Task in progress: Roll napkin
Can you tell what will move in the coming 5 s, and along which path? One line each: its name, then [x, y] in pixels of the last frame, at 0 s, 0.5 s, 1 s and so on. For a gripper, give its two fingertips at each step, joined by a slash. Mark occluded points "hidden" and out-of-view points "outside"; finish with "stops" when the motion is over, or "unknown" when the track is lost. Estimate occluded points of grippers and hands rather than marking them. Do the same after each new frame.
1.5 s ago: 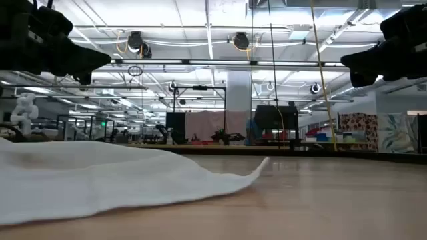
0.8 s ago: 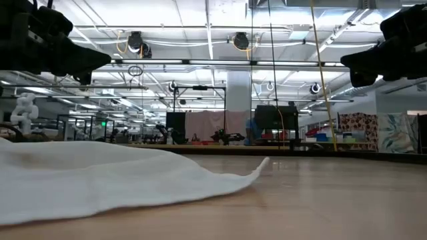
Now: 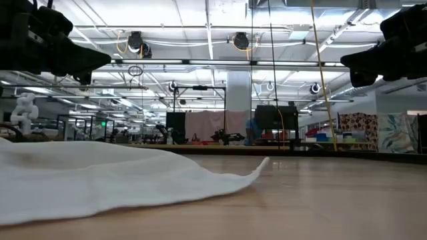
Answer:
robot's left gripper: [109, 61]/[108, 59] [109, 61]/[108, 59] [109, 61]/[108, 59] [109, 61]/[108, 59] [110, 60]/[108, 59] [111, 44]/[109, 42] outside outside [69, 87]/[59, 75] [21, 116]/outside outside

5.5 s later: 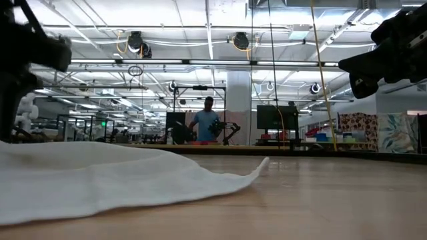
white cloth napkin: [100, 179] [108, 180] [120, 175] [135, 159] [156, 146] [176, 146] [186, 151] [191, 156] [192, 157] [192, 156] [193, 147]
robot's left gripper: [4, 139]/outside [11, 168]/[10, 168] [55, 129]/[55, 129] [123, 85]/[123, 85] [177, 71]/[177, 71] [186, 89]/[186, 89] [192, 98]/[192, 98] [190, 88]/[194, 89] [166, 102]/[172, 109] [189, 100]/[192, 104] [194, 34]/[194, 34]
robot's right gripper: [339, 65]/[339, 65] [339, 65]/[339, 65] [339, 67]/[339, 67] [328, 71]/[328, 71] [308, 61]/[307, 64] [248, 78]/[248, 80] [204, 112]/[207, 112] [210, 121]/[211, 121] [211, 115]/[211, 115] [211, 115]/[211, 115] [242, 108]/[242, 109]

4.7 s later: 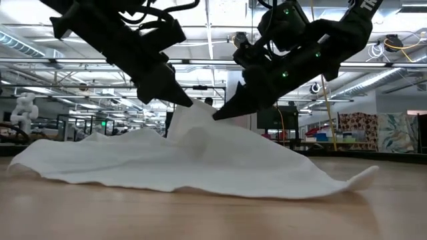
white cloth napkin: [192, 157] [194, 140] [197, 123] [199, 107] [217, 105] [197, 113] [196, 114] [196, 114] [196, 114] [196, 114] [198, 99]
robot's left gripper: [191, 102]/[191, 103] [186, 4]/[186, 4] outside outside outside outside outside outside outside outside outside
robot's right gripper: [214, 117]/[214, 117] [243, 112]/[243, 114] [250, 121]/[251, 121] [266, 29]/[266, 29] [269, 20]/[269, 22] [334, 87]/[318, 98] [413, 118]/[372, 128] [383, 144]/[328, 136] [331, 117]/[303, 119] [310, 157]/[297, 152] [310, 91]/[310, 91]

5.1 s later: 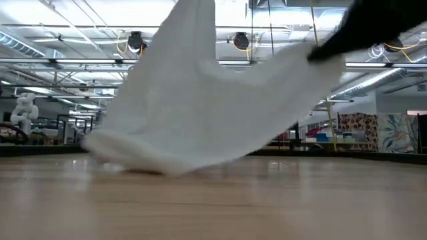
white cloth napkin: [199, 95] [207, 63] [215, 30] [202, 68] [218, 99] [219, 119] [208, 134] [203, 140] [179, 144] [187, 155] [186, 156]
robot's left gripper: outside outside outside outside outside [173, 27]/[173, 27] [171, 53]/[172, 53] [158, 69]/[158, 69] [155, 82]/[156, 82] [164, 76]/[173, 76] [144, 104]/[148, 98]
robot's right gripper: [307, 55]/[307, 55] outside outside outside outside [259, 63]/[259, 63] [261, 104]/[261, 104] [264, 96]/[267, 95] [298, 105]/[295, 108] [301, 136]/[300, 138] [306, 167]/[304, 162]

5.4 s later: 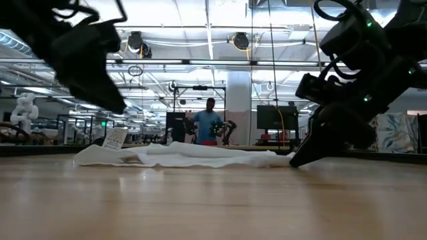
white cloth napkin: [185, 156] [189, 154] [202, 162] [202, 163] [202, 163] [203, 163] [213, 164] [224, 165] stops
robot's left gripper: [123, 114]/[125, 108] [111, 139]/[112, 139] [141, 109]/[142, 108] [211, 121]/[211, 120] [216, 162]/[216, 162] [205, 174]/[205, 174] [202, 176]/[202, 175] [216, 153]/[216, 152] [201, 111]/[201, 107] [130, 124]/[122, 118] [138, 150]/[127, 160]
robot's right gripper: [291, 164]/[291, 162] [296, 115]/[296, 115] [339, 124]/[337, 137] [309, 137]/[315, 139] [294, 154]/[300, 156] [287, 138]/[288, 138] [286, 124]/[286, 124] [290, 124]/[292, 123] [277, 110]/[282, 114] [278, 94]/[277, 103] [271, 100]/[269, 111]

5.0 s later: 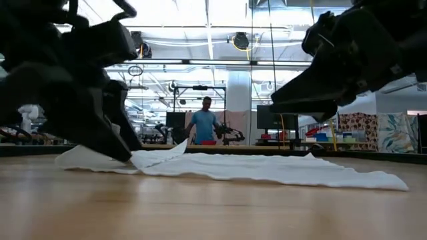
white cloth napkin: [225, 166] [220, 162] [216, 155] [216, 151] [223, 148] [228, 146] [229, 146] [233, 146] [240, 148] [247, 149] [247, 150]
robot's left gripper: [138, 150]/[127, 160] [131, 154]/[130, 155] [149, 85]/[149, 85] [125, 83]/[125, 83] [134, 62]/[134, 62] [152, 51]/[152, 51] [150, 64]/[150, 64] [178, 52]/[178, 51] [208, 57]/[208, 57] [218, 52]/[219, 51] [221, 55]/[222, 54]
robot's right gripper: [271, 100]/[269, 111] [267, 103]/[265, 113] [252, 85]/[251, 95] [236, 83]/[239, 93] [230, 84]/[233, 90] [224, 85]/[227, 84] [214, 84]/[214, 84] [216, 47]/[214, 50] [231, 40]/[227, 39] [232, 55]/[227, 48] [227, 55]/[226, 54]

